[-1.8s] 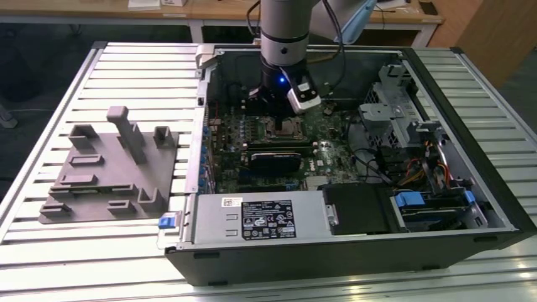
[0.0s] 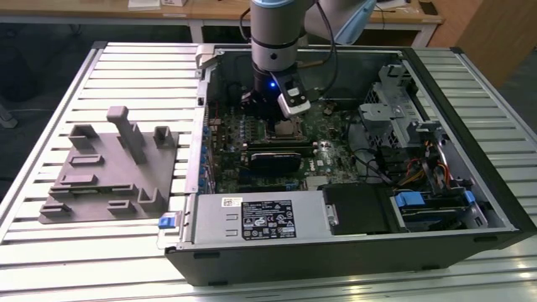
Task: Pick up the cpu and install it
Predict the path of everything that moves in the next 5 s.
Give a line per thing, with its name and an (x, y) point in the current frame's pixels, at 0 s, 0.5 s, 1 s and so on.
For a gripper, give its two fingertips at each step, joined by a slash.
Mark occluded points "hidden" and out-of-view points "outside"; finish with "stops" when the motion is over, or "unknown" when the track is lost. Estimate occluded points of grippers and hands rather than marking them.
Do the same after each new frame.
gripper: (273, 135)/(272, 135) (272, 135)/(272, 135) (272, 135)/(272, 135) (272, 135)/(271, 135) (272, 134)/(271, 134) (272, 133)/(272, 133) (272, 130)/(272, 130) (272, 126)/(272, 126) (273, 122)/(272, 122) stops

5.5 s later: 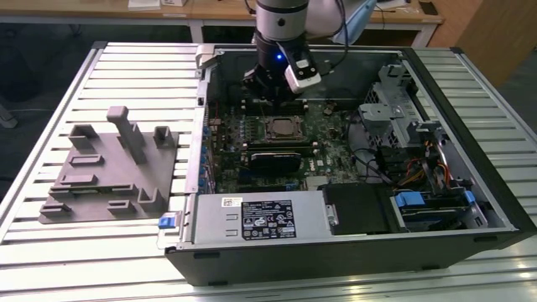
gripper: (277, 118)/(277, 118) (283, 118)/(283, 118) (288, 118)/(288, 118) (289, 117)/(288, 117) (289, 114)/(289, 114) (289, 113)/(289, 113) (289, 113)/(289, 113) (288, 113)/(288, 113) (286, 113)/(285, 113) (281, 114)/(281, 114) (274, 114)/(274, 114)

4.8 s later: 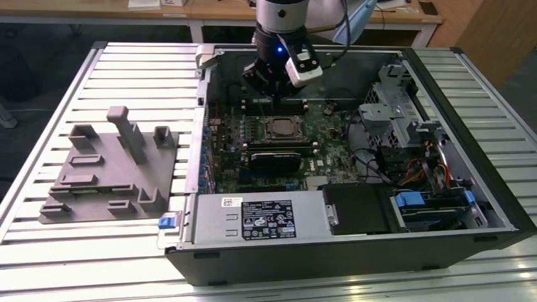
gripper: (277, 114)/(277, 114) (270, 114)/(270, 114) (265, 113)/(264, 113) (260, 111)/(259, 111) (256, 109)/(256, 109) (254, 109)/(254, 109) (253, 106)/(253, 106) (253, 106)/(253, 106) (253, 104)/(252, 104) stops

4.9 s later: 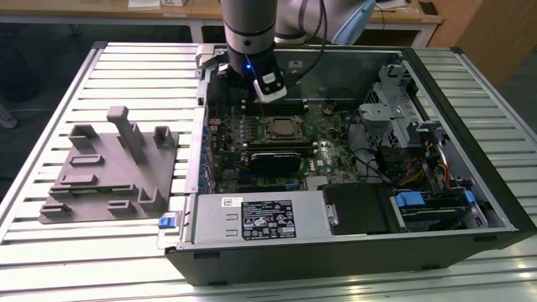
metal CPU socket lever: (262, 109) (265, 108) (271, 109) (279, 111) stops
gripper: (253, 102)/(253, 102) (256, 103)/(256, 102) (263, 103)/(263, 103) (269, 102)/(269, 102) (270, 102)/(269, 102) (271, 103)/(271, 103) (274, 104)/(274, 104) (275, 106)/(275, 106) (277, 108)/(277, 108) stops

